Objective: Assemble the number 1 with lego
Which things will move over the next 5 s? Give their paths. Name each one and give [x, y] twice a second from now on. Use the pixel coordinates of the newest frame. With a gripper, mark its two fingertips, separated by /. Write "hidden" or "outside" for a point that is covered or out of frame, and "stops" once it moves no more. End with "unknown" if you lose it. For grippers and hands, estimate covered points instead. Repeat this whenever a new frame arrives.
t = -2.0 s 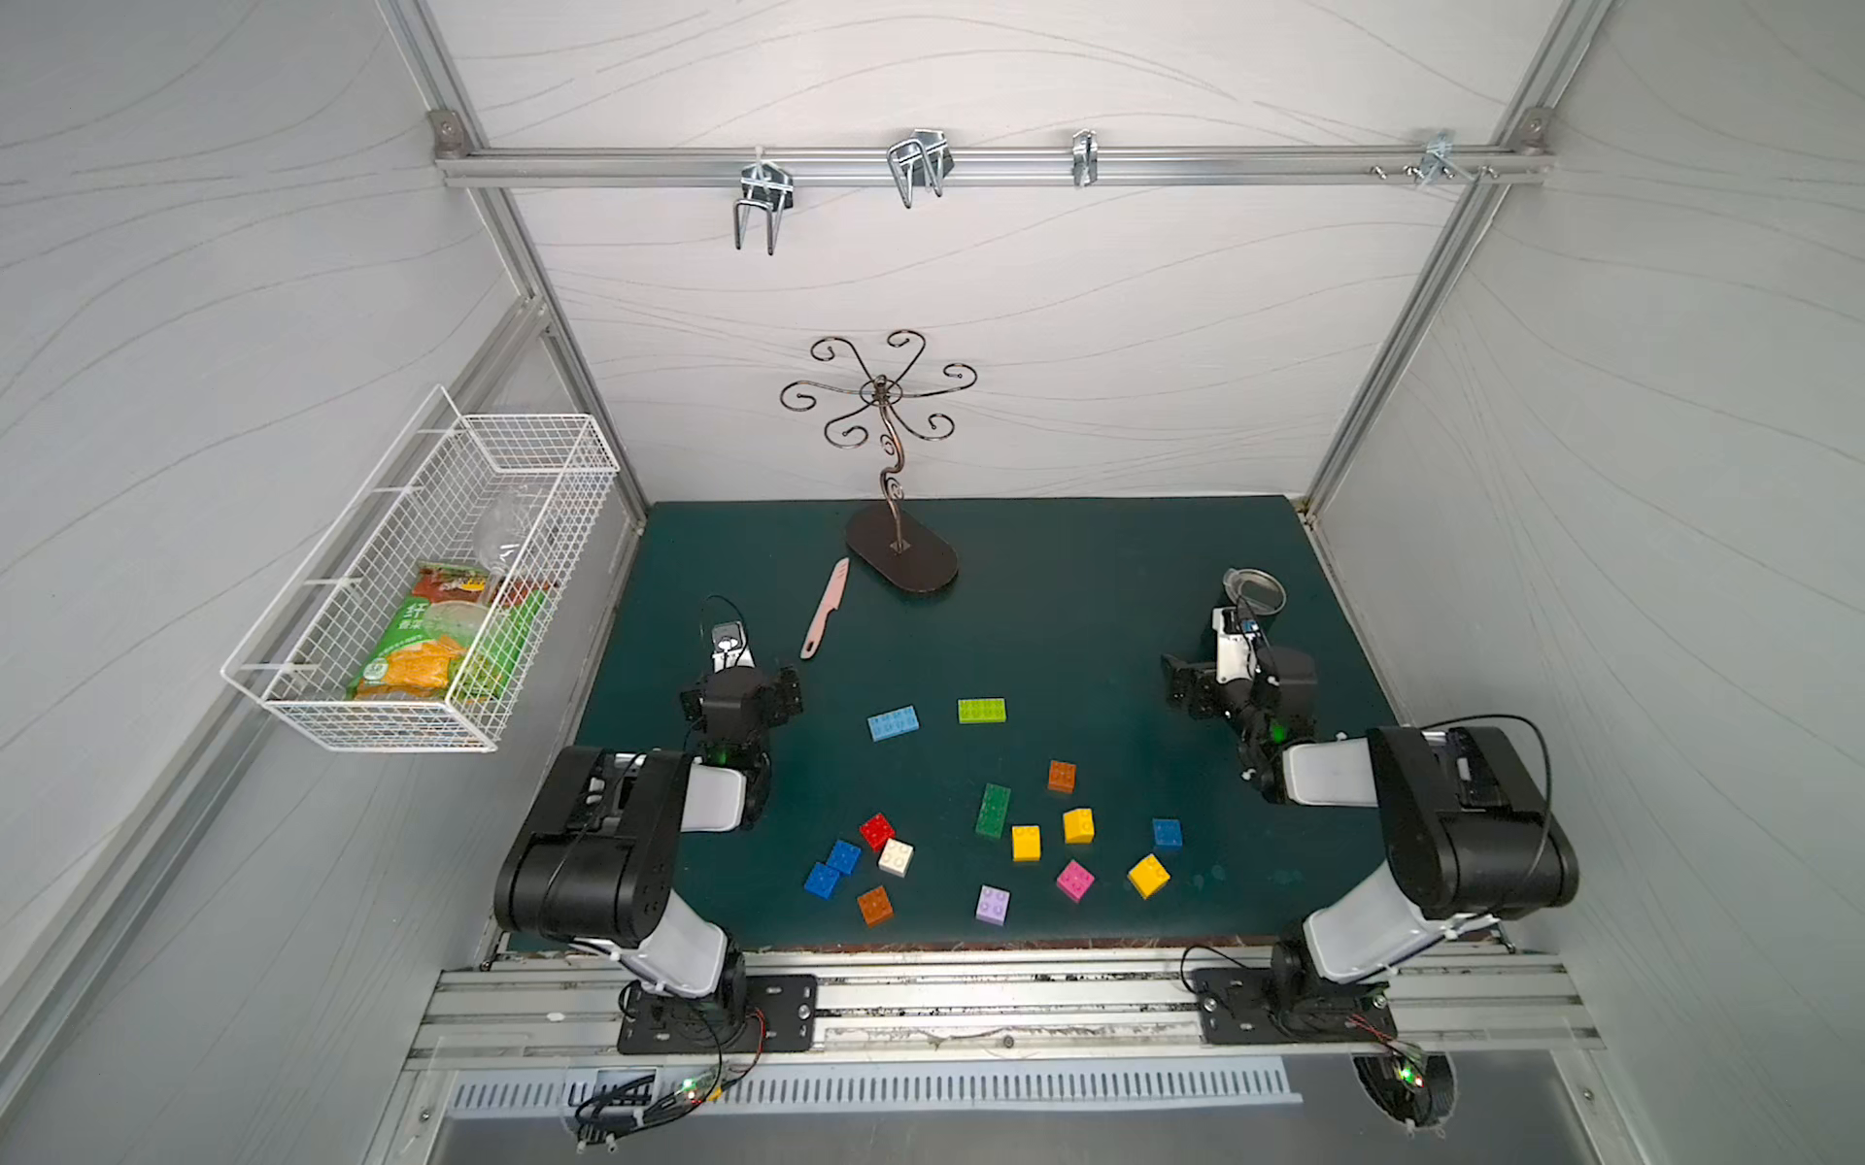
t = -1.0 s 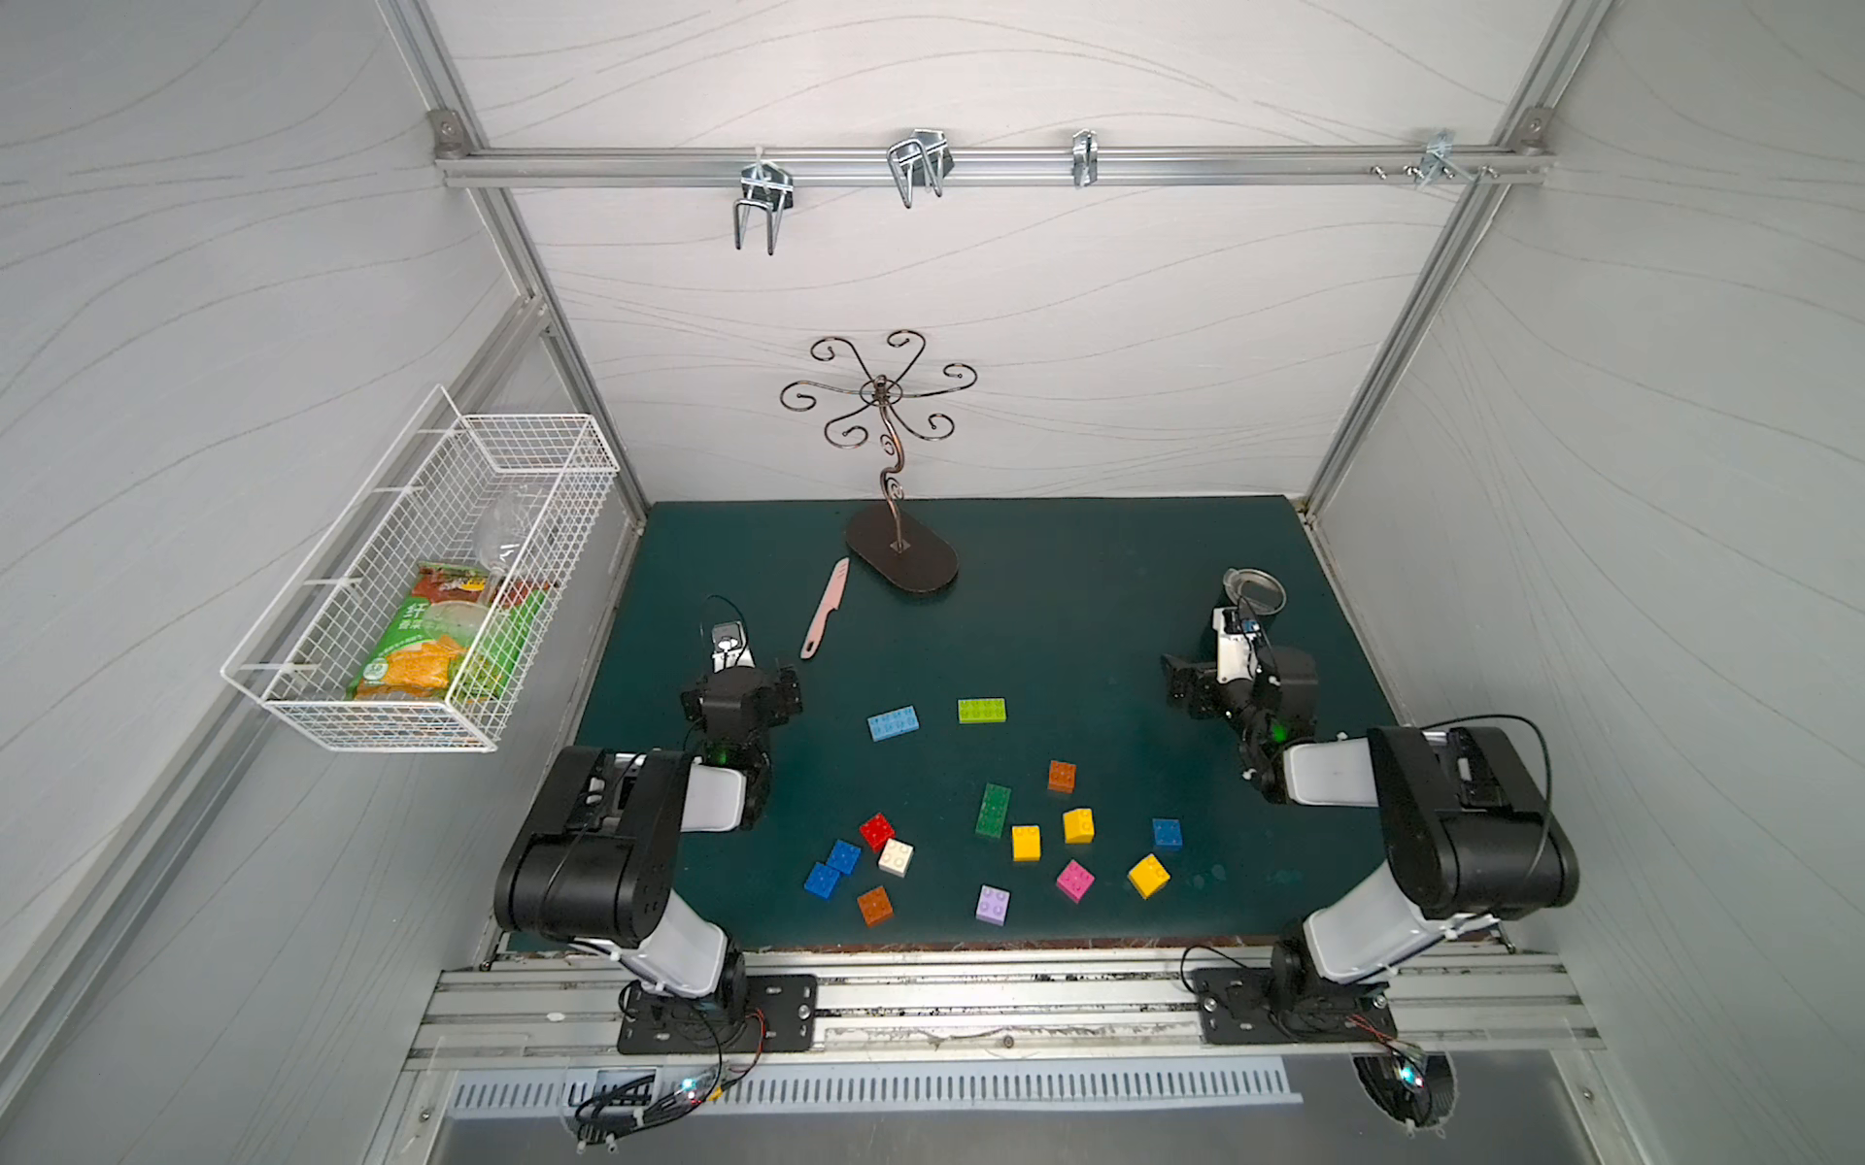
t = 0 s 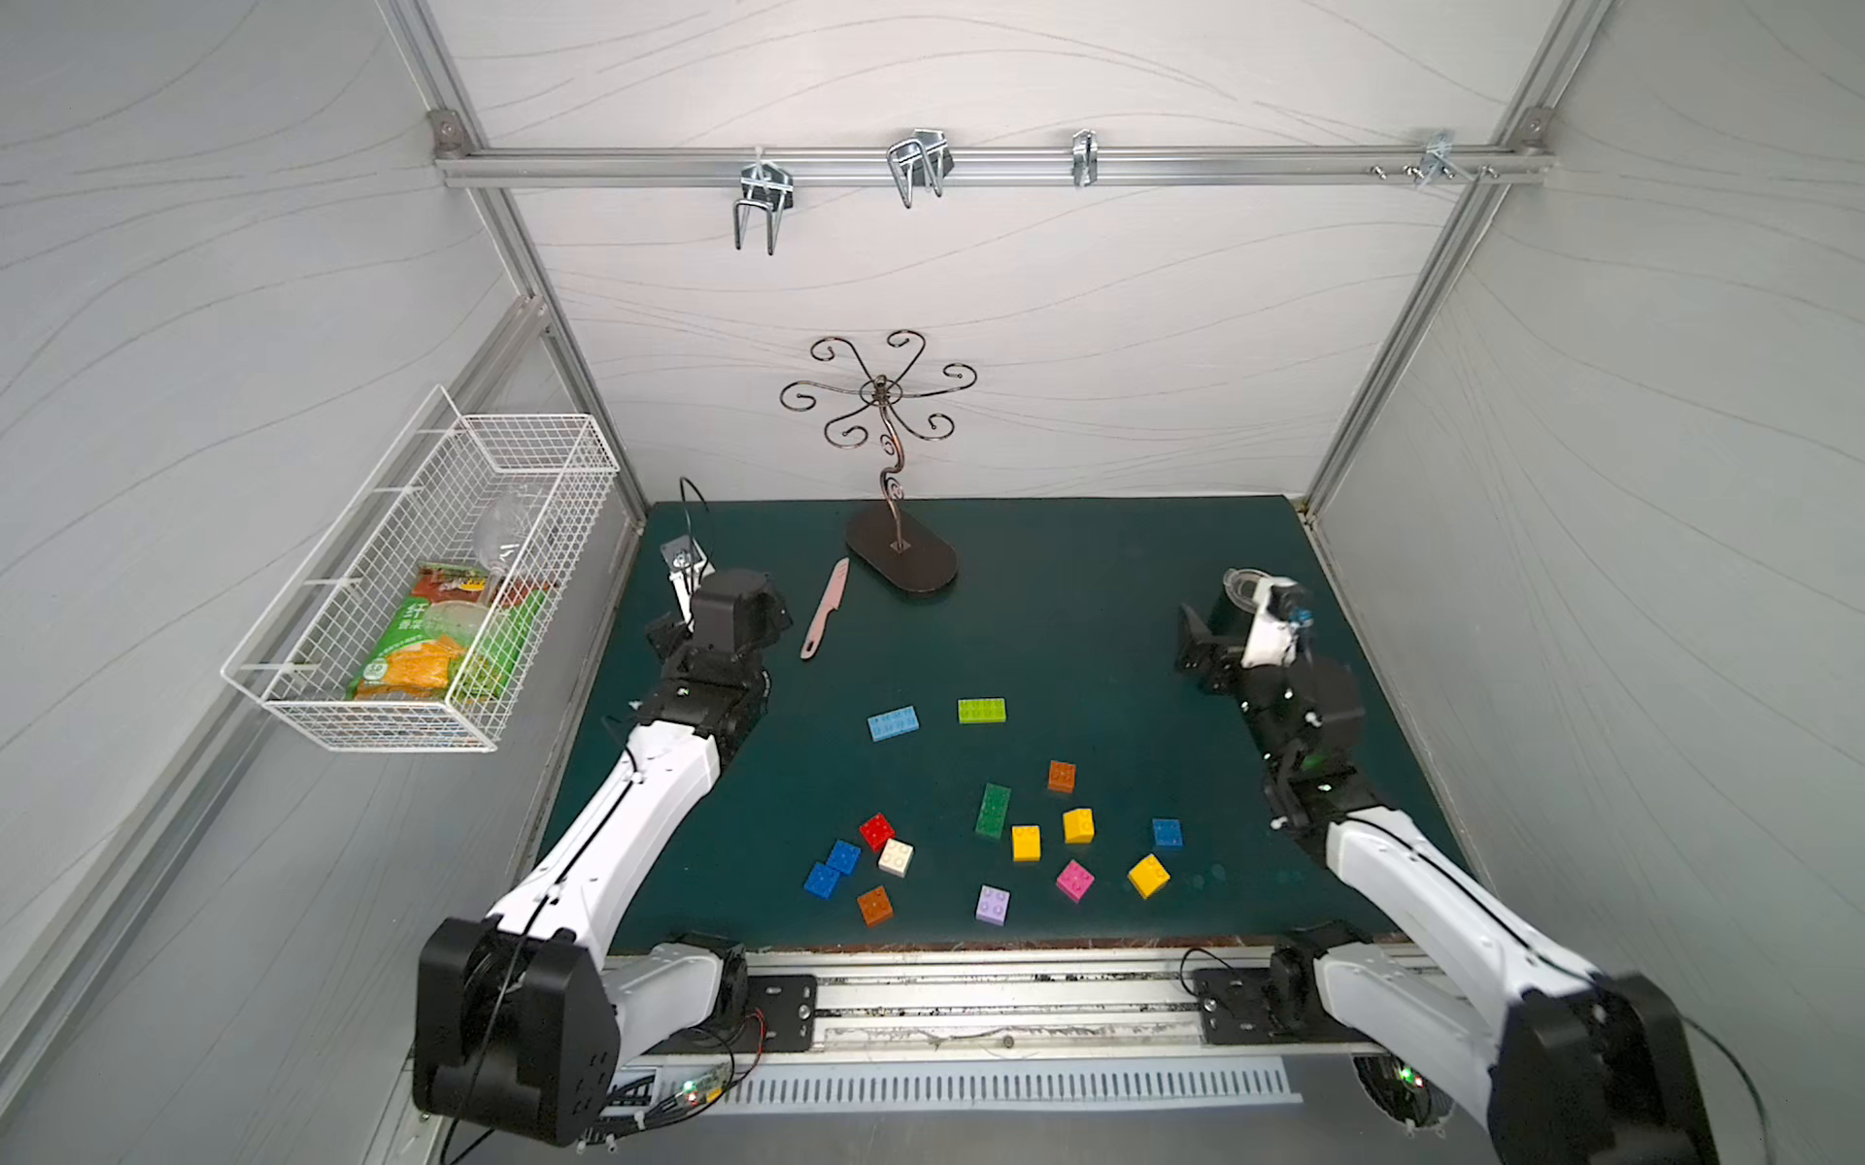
dark green long lego brick: [994, 810] [994, 810] [994, 810] [994, 810] [994, 810] hidden hidden hidden [1008, 751] stops
left gripper: [781, 597]/[787, 623] [769, 647]/[787, 702] [784, 693]/[796, 749] [793, 695]/[803, 752] stops
right gripper: [1183, 609]/[1180, 664] [1029, 655]/[1049, 693] [1002, 705]/[1029, 746] [982, 769]/[1018, 793] [972, 801]/[1015, 811] [975, 785]/[1026, 785] [978, 769]/[1036, 759] [981, 753]/[1046, 742] [985, 735]/[1054, 732] [1049, 743]/[1119, 769] [1049, 756]/[1107, 781]

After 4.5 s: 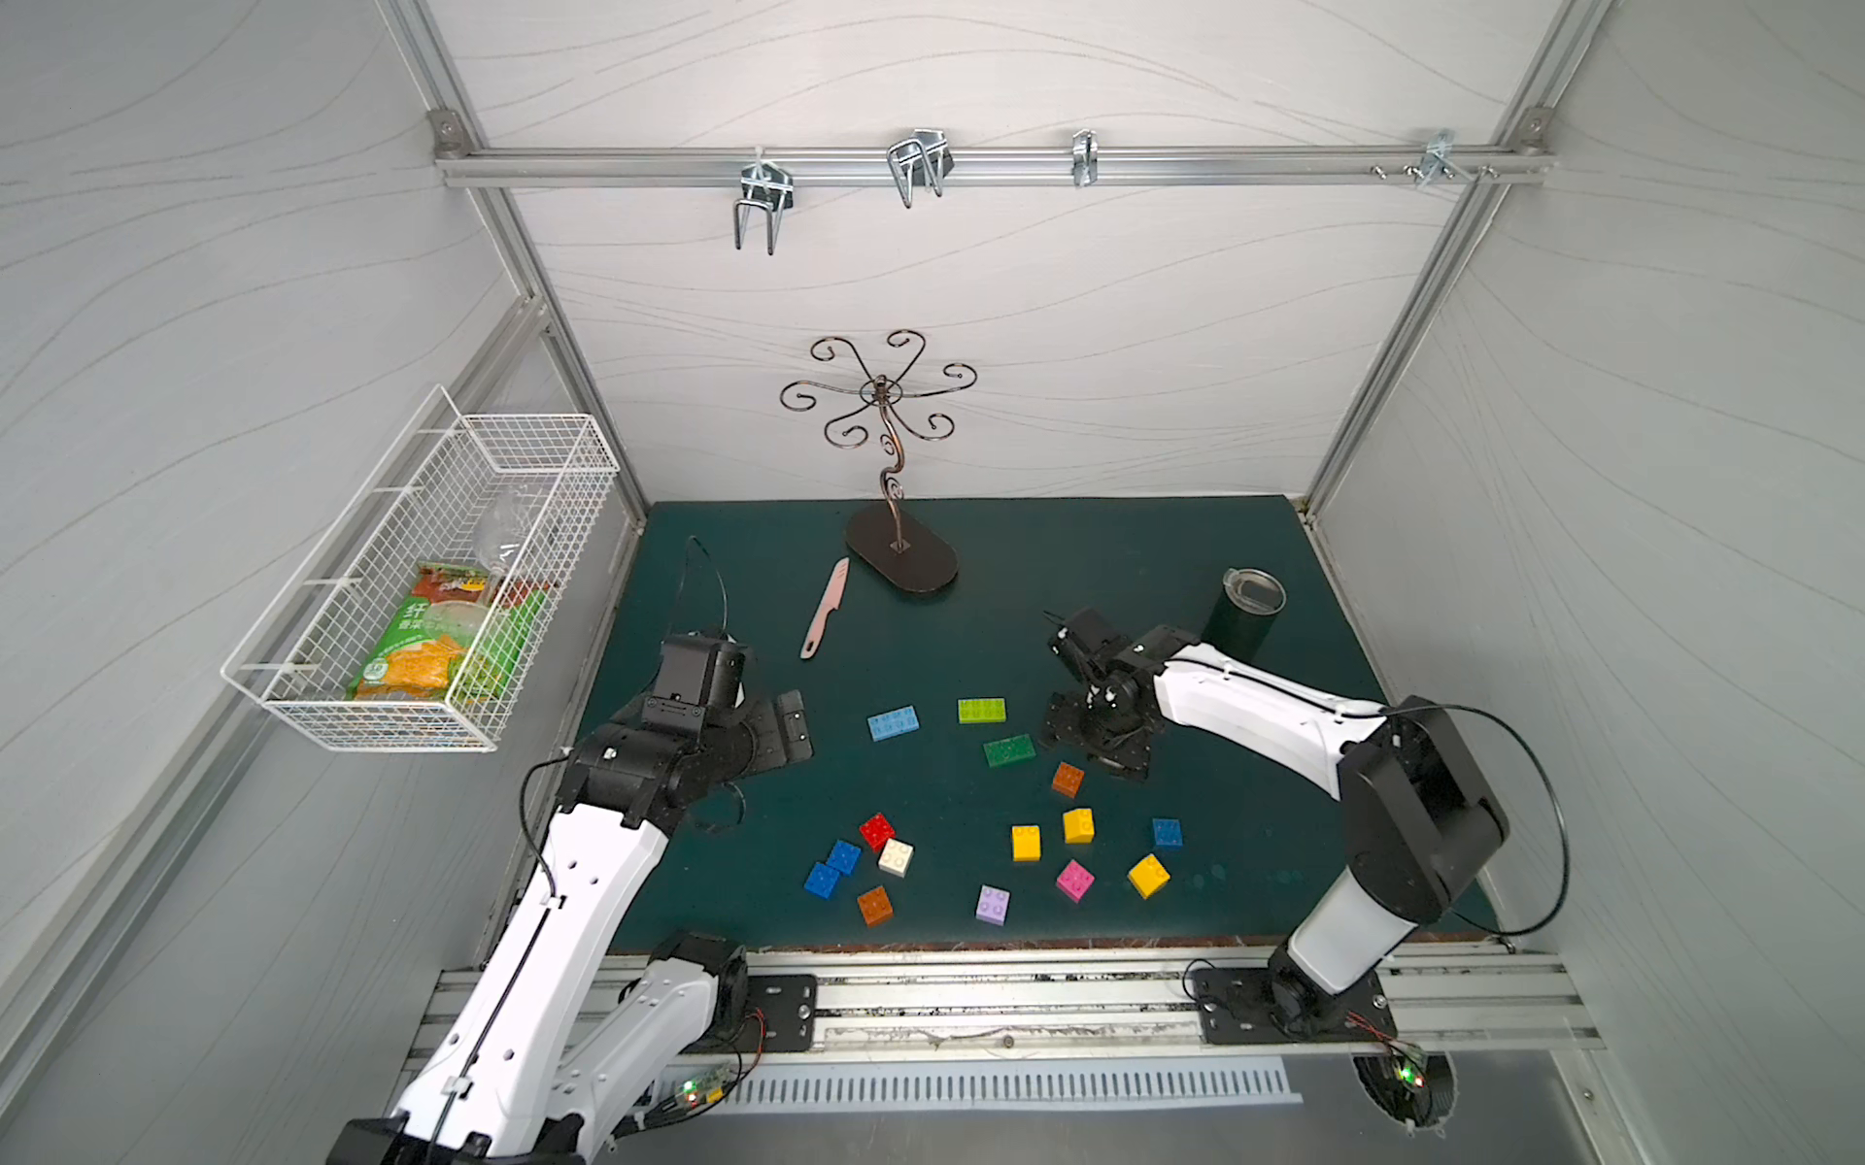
right gripper: [1049, 743]/[1119, 769] [1049, 756]/[1107, 781] [1049, 769]/[1096, 792] [1052, 774]/[1086, 787] [1022, 733]/[1056, 740] [1000, 738]/[1035, 734] stops

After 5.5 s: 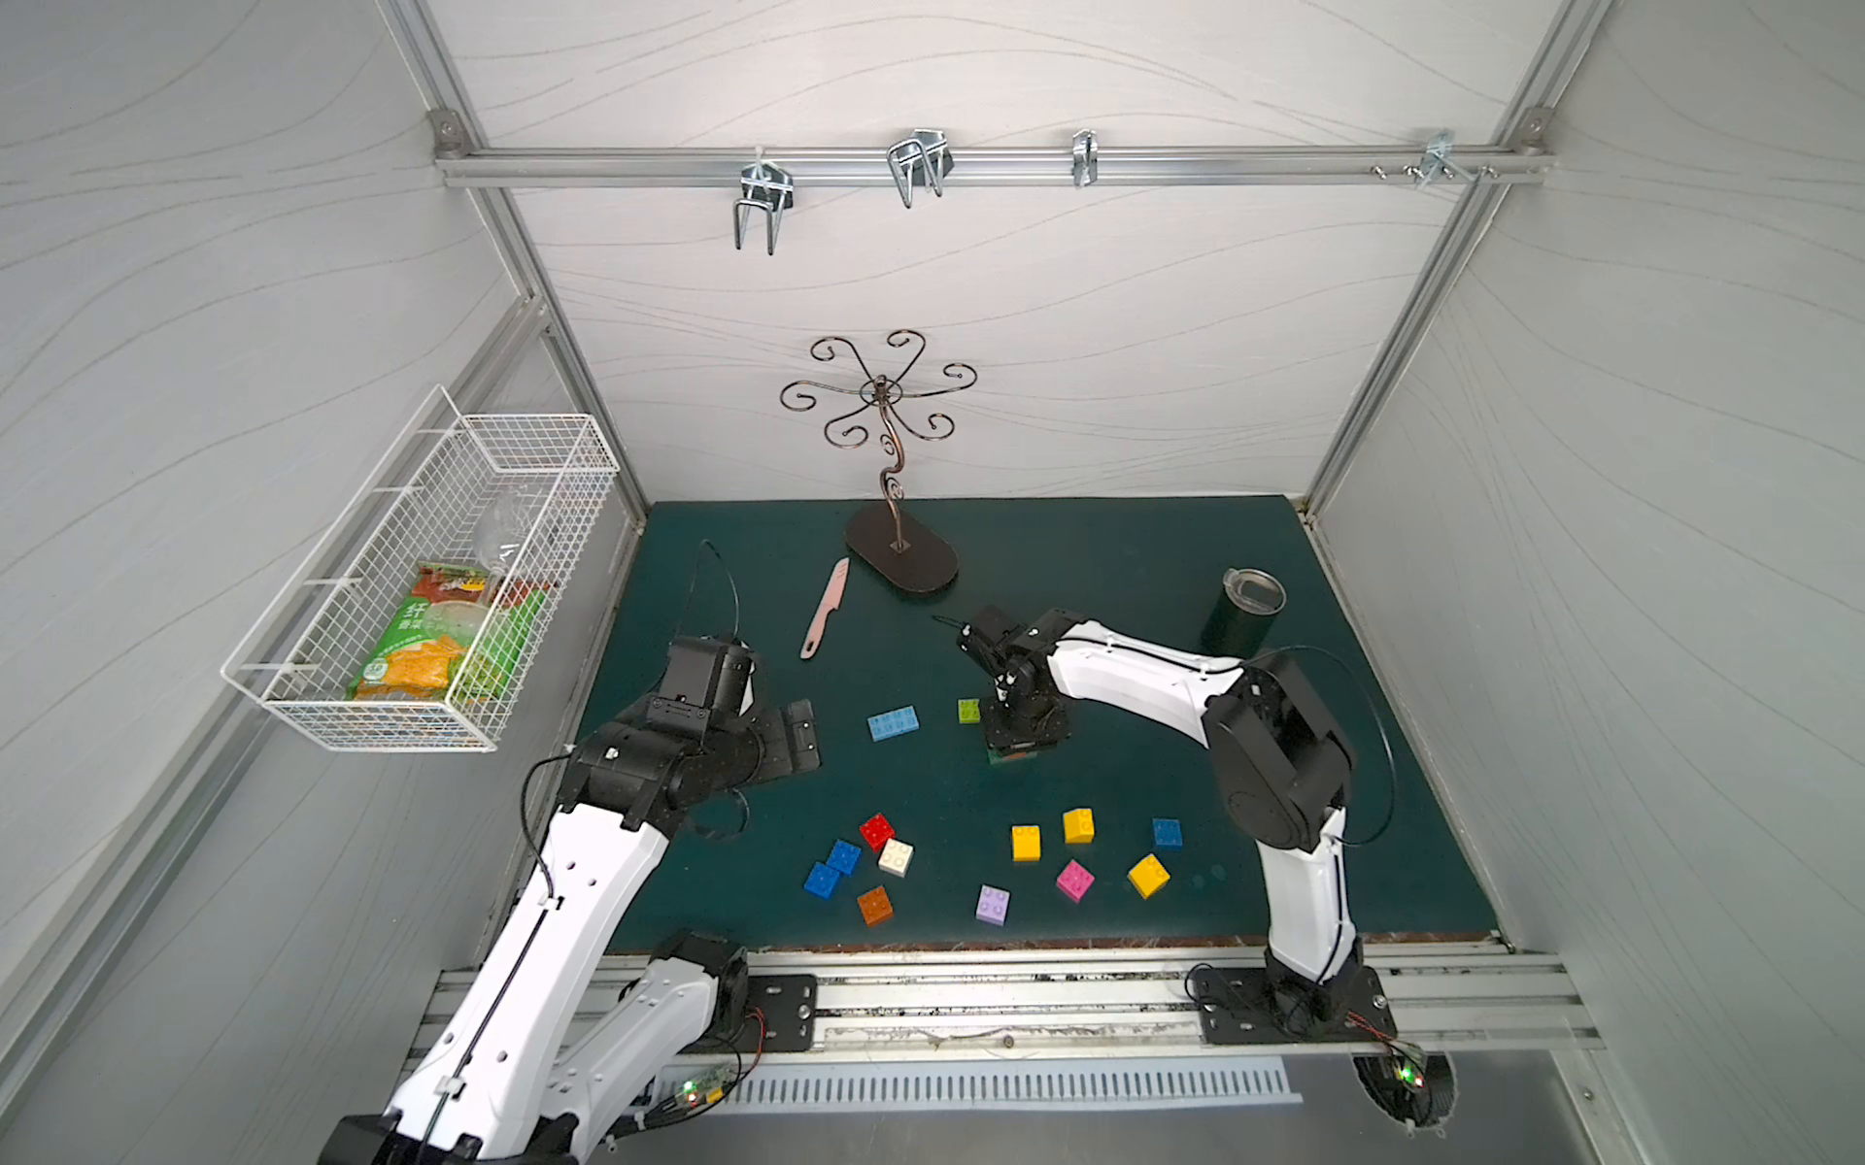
right gripper: [999, 751]/[1035, 746] [1013, 742]/[1061, 741] [1057, 784]/[1109, 786] [1065, 876]/[1103, 859] [1062, 888]/[1097, 869] [1061, 888]/[1093, 871] [1061, 888]/[1093, 871] [1063, 878]/[1095, 863] [1066, 867]/[1098, 855] [1044, 820]/[1076, 811] [1016, 765]/[1048, 757]

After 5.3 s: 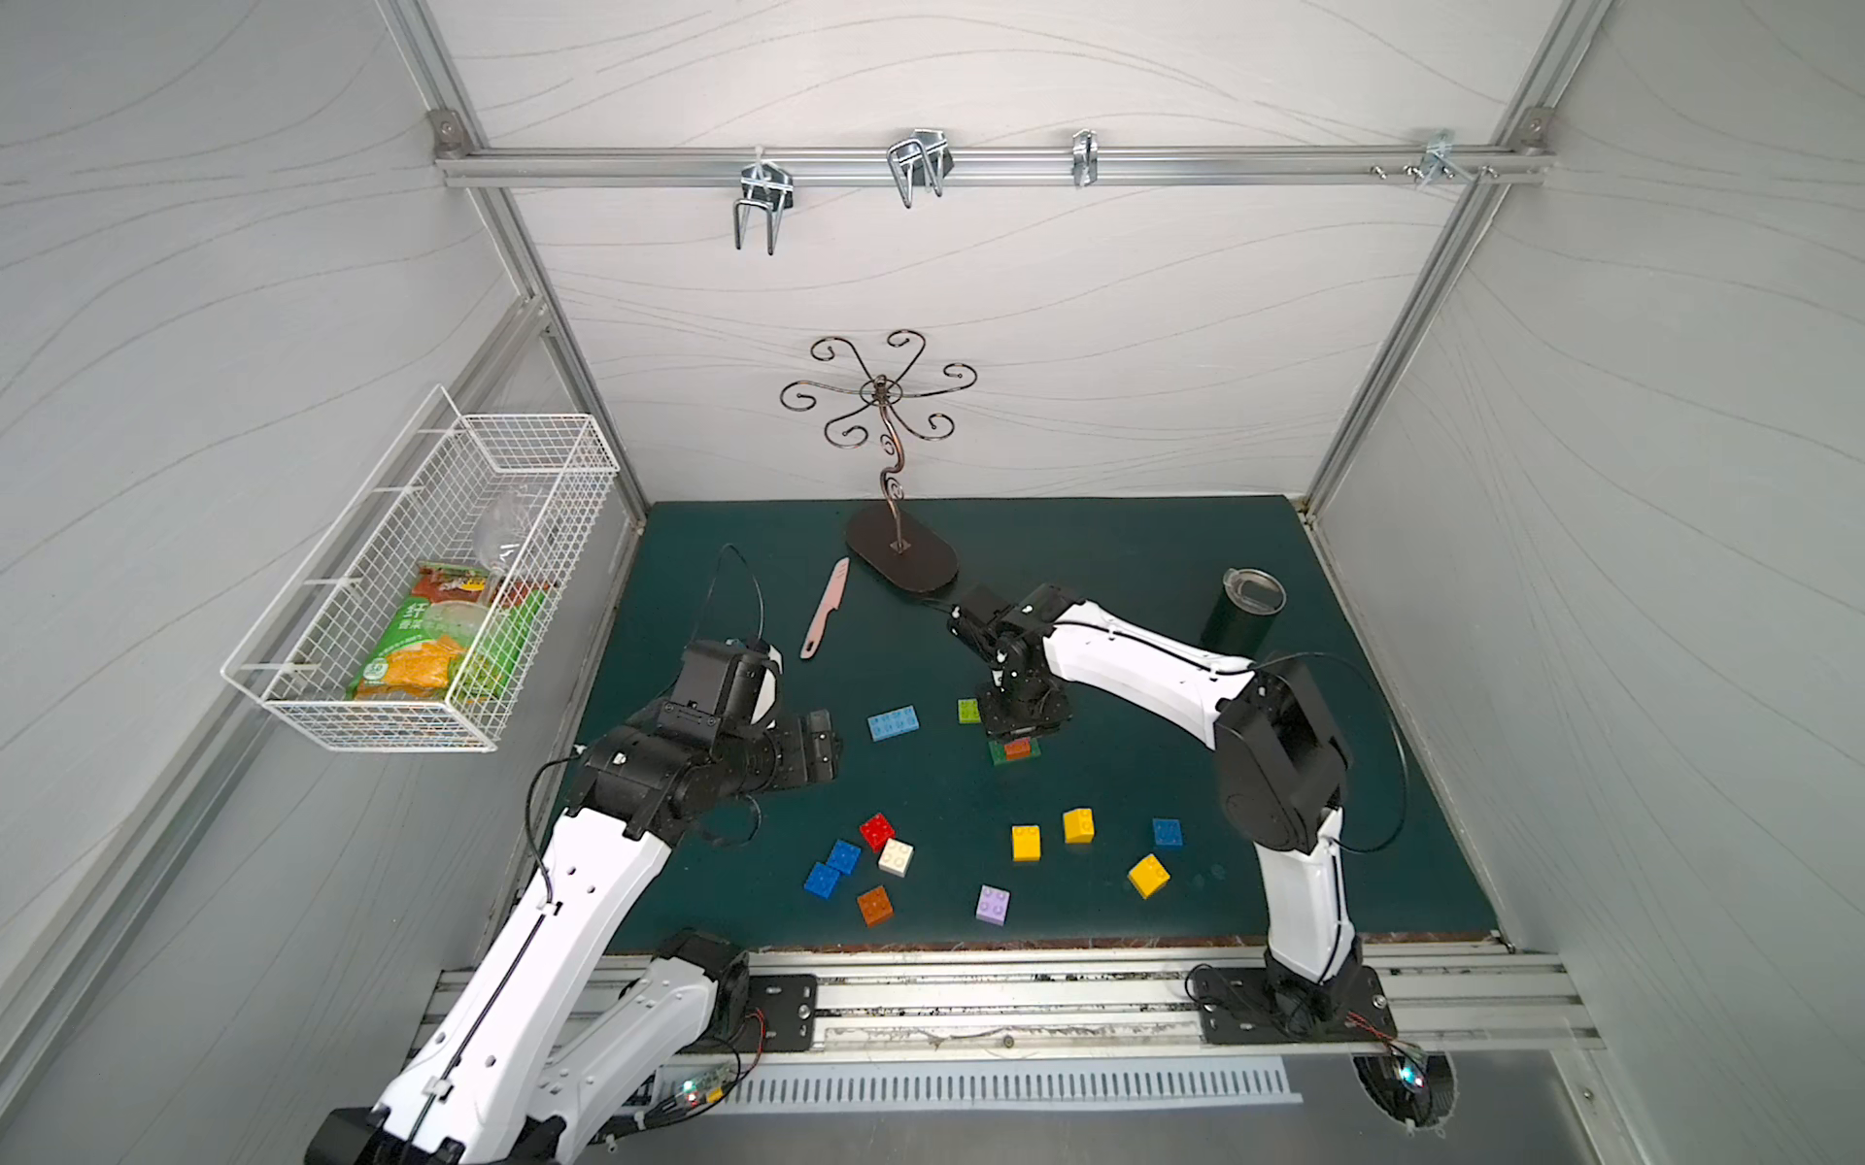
pink square lego brick: hidden [1017, 740] [1017, 740] [1017, 740] [1019, 742] [1020, 743] [1020, 743] [1032, 745] [1064, 750] [1093, 754] [1093, 754]
right gripper: [999, 731]/[1032, 725] [1002, 741]/[1034, 735] [1002, 743]/[1035, 737] [1002, 743]/[1035, 737] [1002, 743]/[1036, 737] [1002, 743]/[1037, 737] [1002, 743]/[1037, 737] [1015, 744]/[1050, 739] [1048, 746]/[1081, 744] [1078, 749]/[1111, 749] [1074, 747]/[1113, 747]

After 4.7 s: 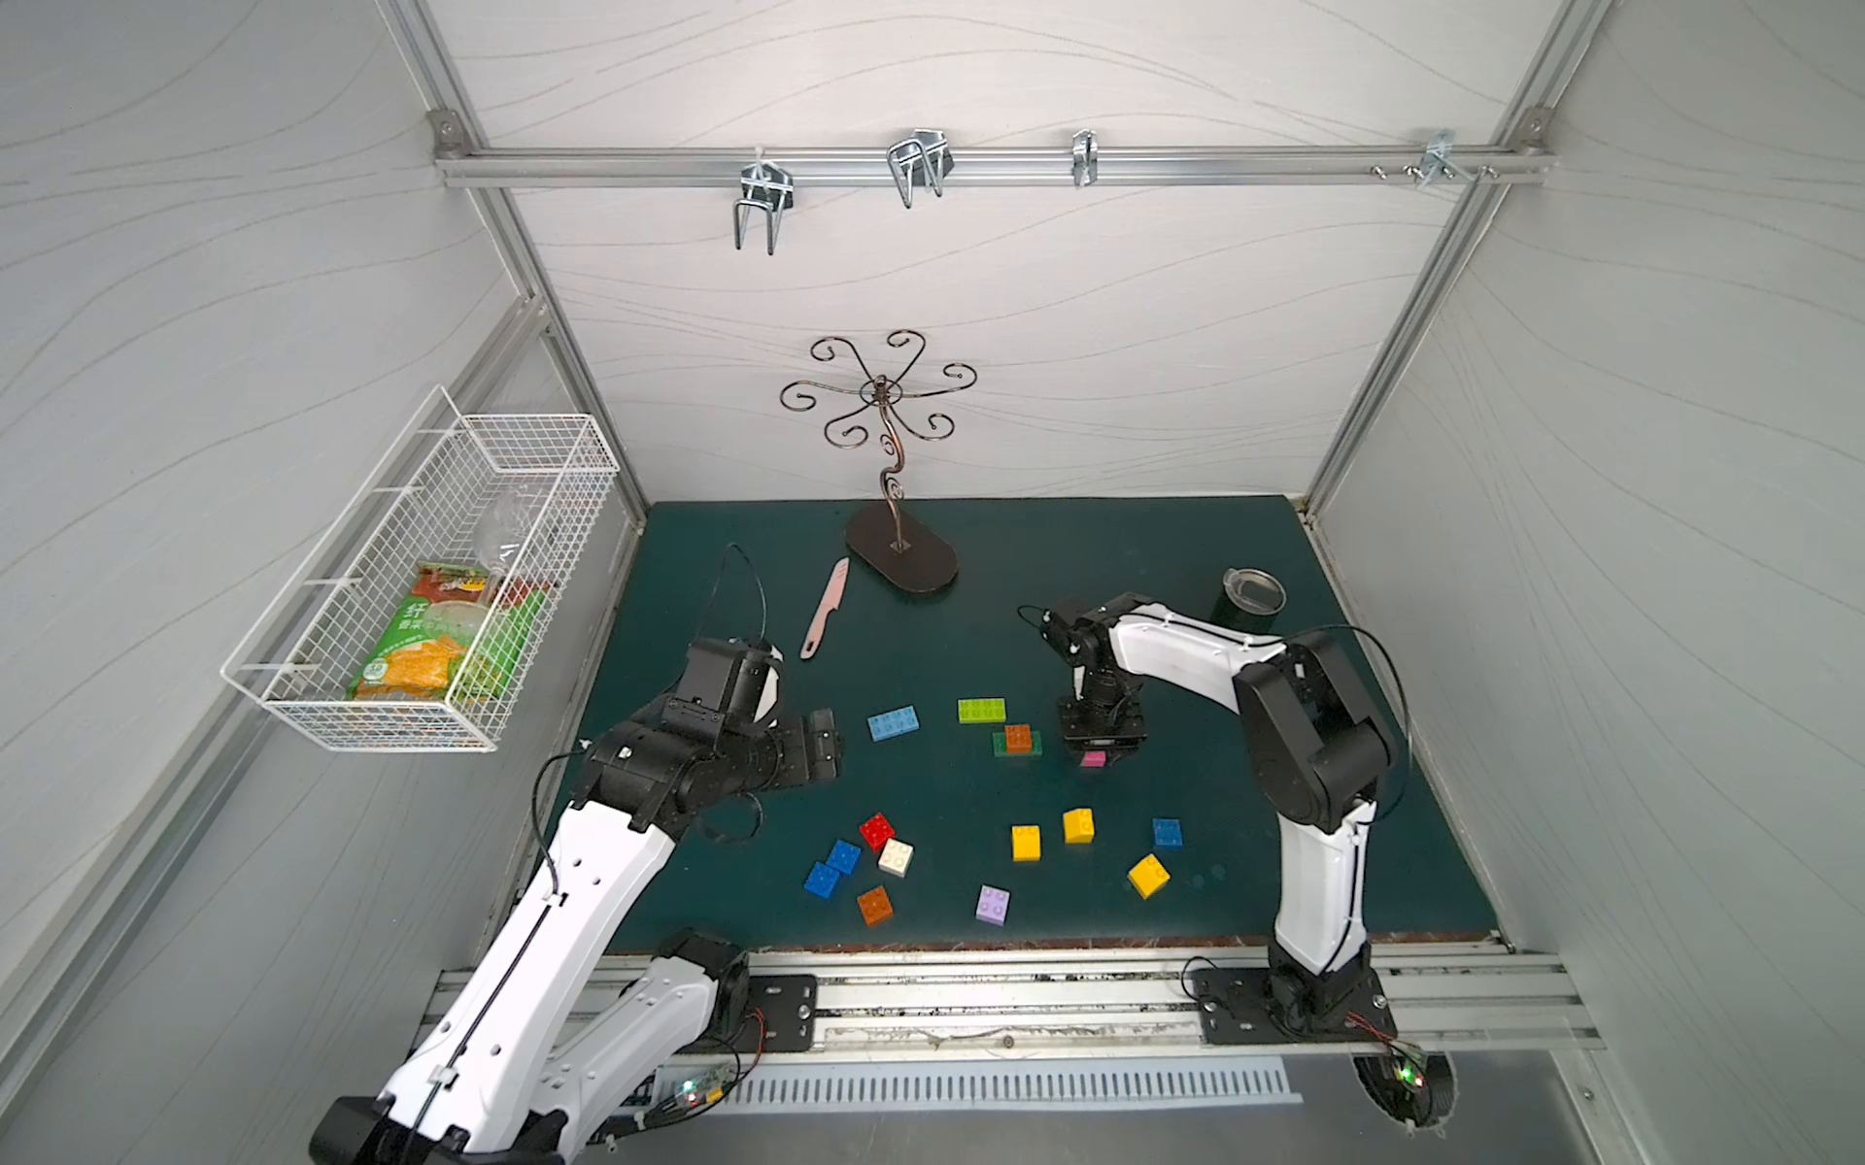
pink square lego brick: [1093, 754] [1093, 754] [1093, 754] [1084, 748] [1040, 714] [1031, 727] stops
right gripper: [1075, 749]/[1113, 749] [1073, 746]/[1113, 746] [1075, 748]/[1111, 748] [1069, 742]/[1102, 742] [1026, 708]/[1058, 708] [1016, 722]/[1048, 722] [1010, 727]/[1044, 727] stops

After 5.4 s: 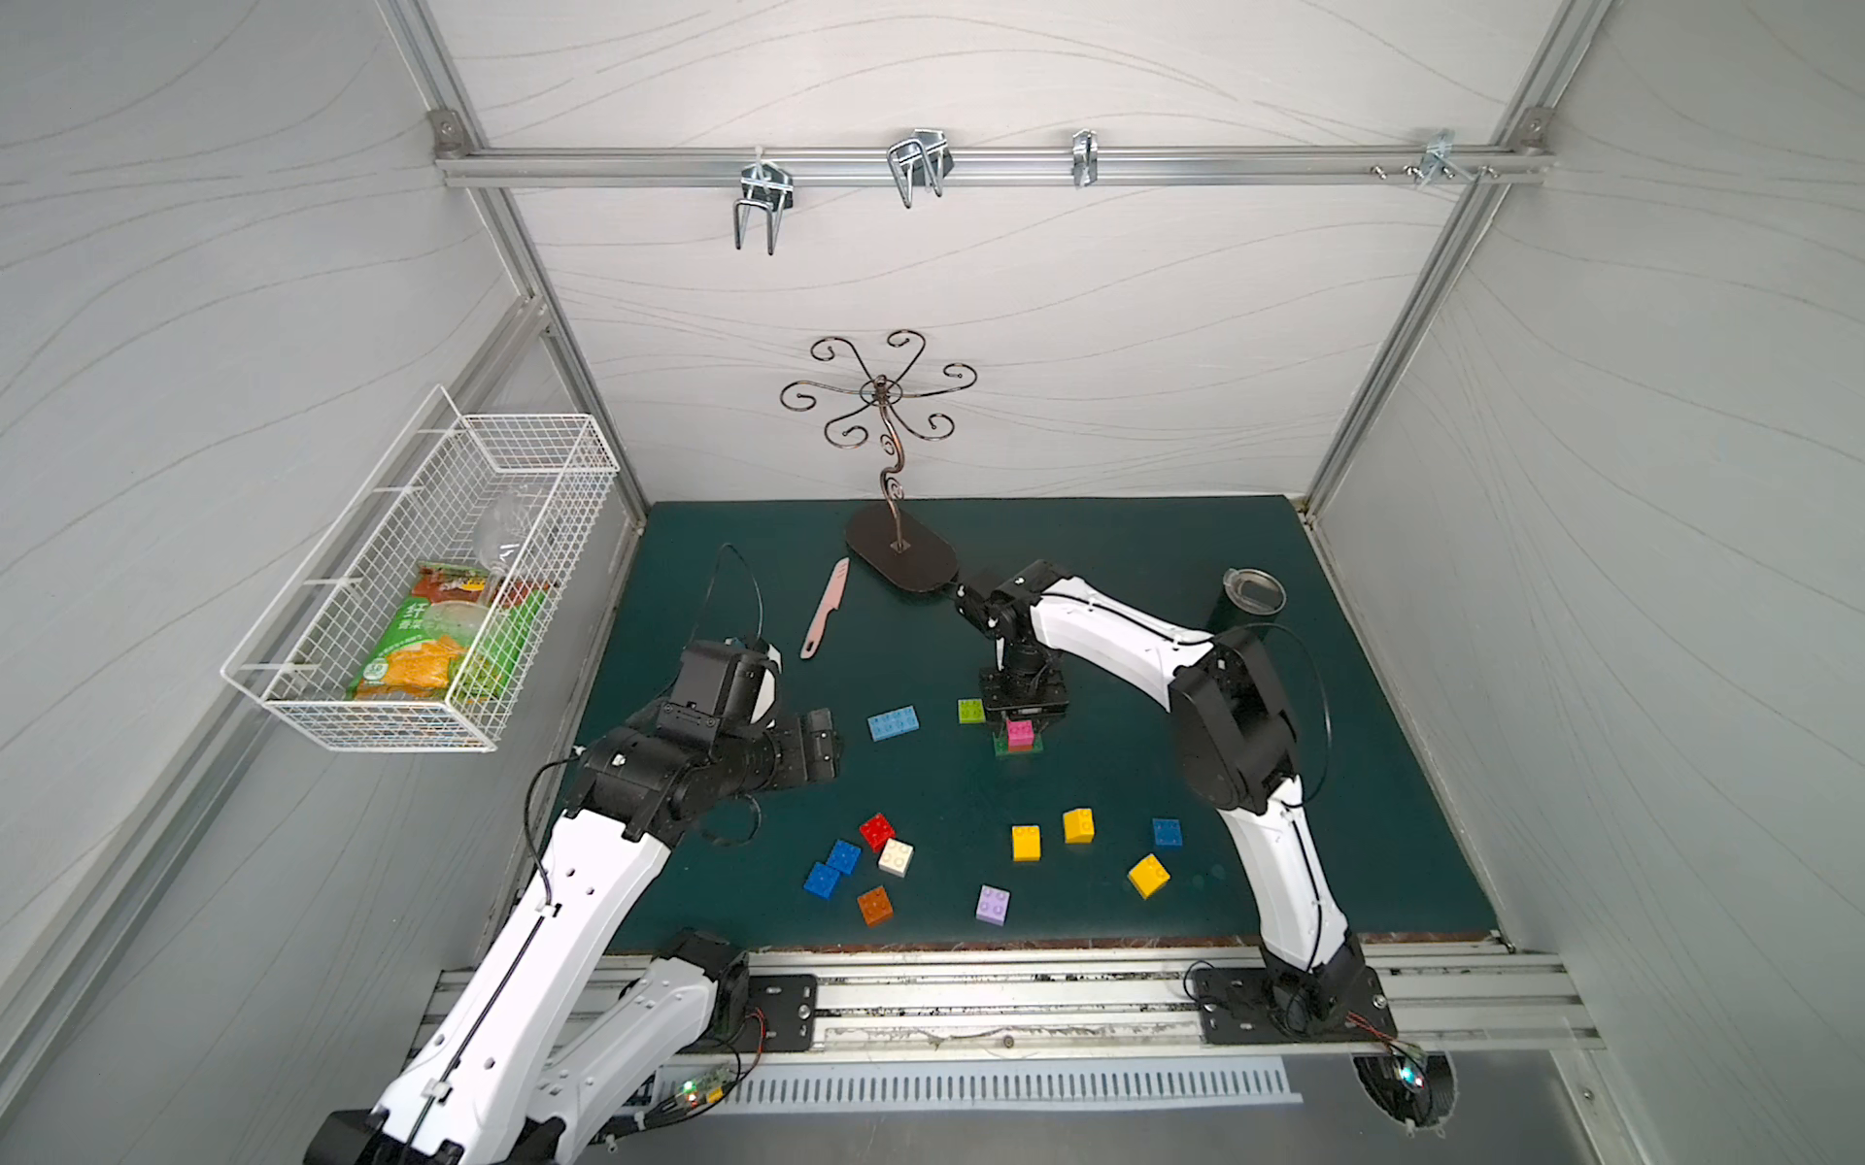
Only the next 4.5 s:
lilac square lego brick: [991, 906] [991, 906] [991, 906] [991, 906] [988, 901] [976, 865] [968, 823] stops
left gripper: [828, 714]/[833, 775] [830, 714]/[835, 775] [828, 714]/[832, 777] [826, 714]/[830, 778] [825, 714]/[830, 778] [830, 715]/[835, 778] [865, 764]/[865, 823] [889, 840]/[851, 875] [899, 887]/[844, 907] [902, 904]/[849, 922]
right gripper: [997, 722]/[1043, 719] [997, 797]/[1058, 796] [982, 863]/[1046, 863] [972, 893]/[1024, 895] [969, 896]/[1011, 897] [959, 859]/[995, 859] [948, 818]/[987, 818] [1013, 748]/[1030, 780] [1055, 706]/[1056, 750] [1067, 695]/[1064, 737]

